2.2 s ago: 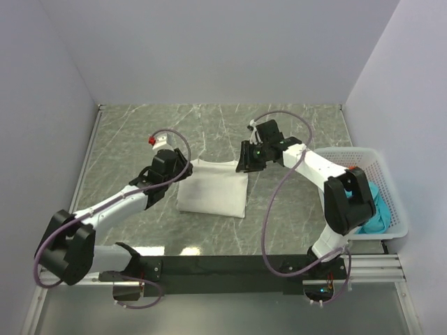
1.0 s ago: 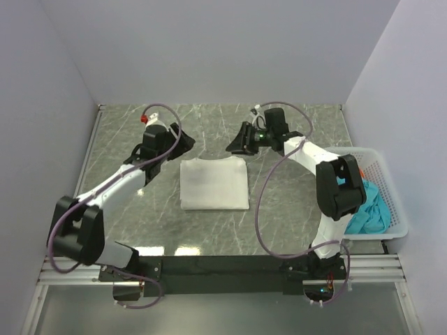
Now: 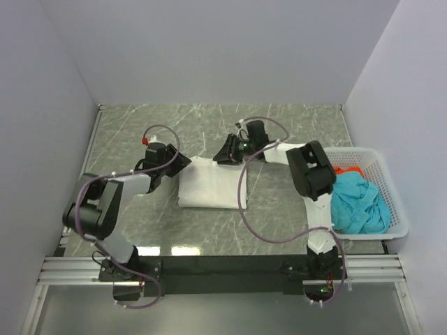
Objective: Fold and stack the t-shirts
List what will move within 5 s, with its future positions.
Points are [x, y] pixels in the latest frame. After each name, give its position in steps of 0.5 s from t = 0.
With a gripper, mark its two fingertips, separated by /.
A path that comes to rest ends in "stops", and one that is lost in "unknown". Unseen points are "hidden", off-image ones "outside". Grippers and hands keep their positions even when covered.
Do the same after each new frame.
robot's left gripper: [184, 166]/[191, 160] [187, 176]/[191, 172] [183, 175]/[189, 170] [189, 194]/[192, 191] [185, 194]/[188, 190] [190, 202]/[190, 202] [188, 203]/[188, 203] [183, 202]/[185, 200] [169, 180]/[179, 174] [168, 185]/[177, 180] [162, 182]/[179, 173]
robot's right gripper: [214, 159]/[217, 161] [233, 156]/[236, 159] [232, 157]/[234, 159] [199, 186]/[201, 187] [205, 189]/[206, 190] [196, 210]/[197, 210] [206, 204]/[206, 204] [233, 205]/[233, 205] [246, 183]/[254, 183] [252, 191]/[260, 191] [249, 189]/[260, 190]

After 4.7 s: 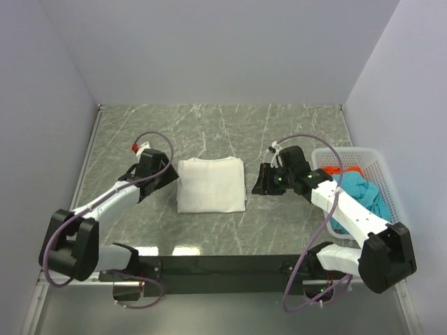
folded white t-shirt: [211, 186] [211, 186] [211, 186] [225, 173] [253, 154] [288, 138] [315, 128] [322, 129] stops
robot's left gripper: [164, 181]/[177, 174] [154, 179]/[173, 169] [134, 174]/[156, 164] [130, 175]/[152, 166] stops
robot's right gripper: [252, 191]/[260, 191] [244, 184]/[255, 186] [235, 185]/[244, 185] [235, 180]/[235, 180] [281, 134]/[281, 134] [314, 127]/[314, 127] [337, 123]/[337, 123] [335, 122]/[343, 120] [294, 114]/[302, 115] [286, 134]/[292, 136] [294, 142]/[300, 144]

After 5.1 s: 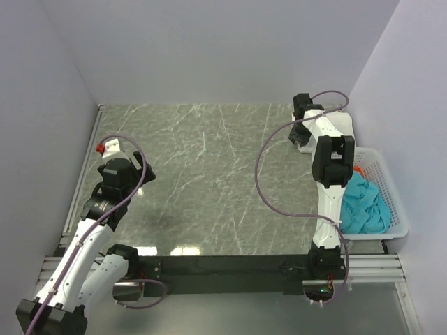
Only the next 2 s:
robot's left gripper: [127, 175]/[149, 166] [125, 173]/[147, 164] [112, 174]/[136, 163] [90, 189]/[110, 175] [92, 197]/[109, 181]
robot's right gripper: [295, 144]/[301, 146] [294, 135]/[301, 138] [323, 138]/[337, 146] [323, 170]/[343, 179] [320, 173]/[340, 180]

